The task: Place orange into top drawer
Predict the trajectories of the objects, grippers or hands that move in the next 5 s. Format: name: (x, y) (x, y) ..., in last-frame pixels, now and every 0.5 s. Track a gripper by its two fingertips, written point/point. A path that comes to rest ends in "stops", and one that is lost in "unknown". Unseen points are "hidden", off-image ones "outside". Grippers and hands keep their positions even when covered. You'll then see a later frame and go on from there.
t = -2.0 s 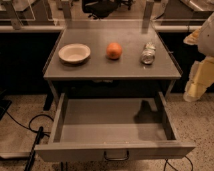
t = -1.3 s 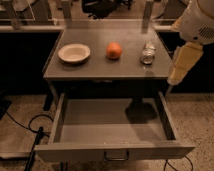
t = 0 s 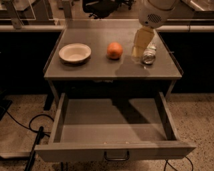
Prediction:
robot gripper: (135, 60)/(138, 34) (125, 54)/(127, 31) (120, 53)/(122, 31) (118, 53)/(121, 33) (116, 55)/(118, 35) (114, 57)/(117, 38) (112, 60)/(115, 40) (111, 62)/(114, 42) (110, 61)/(113, 44) (110, 58)/(113, 46) (111, 58)/(113, 47)

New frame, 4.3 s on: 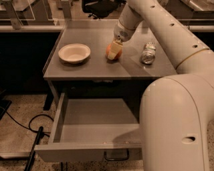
orange: (114, 51) (114, 52) (114, 52) (114, 53) (115, 56) (116, 61) (118, 65) (122, 73) (125, 82) (126, 89) (124, 102)
robot gripper: (110, 58)/(113, 45) (110, 58)/(113, 46) (111, 58)/(113, 47) (111, 58)/(113, 49) (111, 61)/(113, 51) (112, 67)/(114, 56) (114, 71)/(115, 60) (117, 78)/(118, 67) (120, 88)/(120, 77) (120, 94)/(121, 83) (119, 105)/(120, 96)

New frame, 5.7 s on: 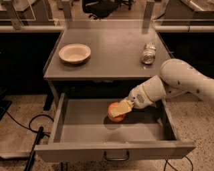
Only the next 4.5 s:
orange: (116, 112) (115, 114) (114, 115) (112, 116) (110, 117) (107, 118) (107, 120) stops
robot gripper: (111, 115)/(112, 107) (110, 116)/(111, 108) (108, 117)/(110, 110) (107, 118)/(108, 111) (104, 118)/(106, 111) (102, 119)/(103, 113) (102, 120)/(103, 115) (101, 121)/(103, 115) stops

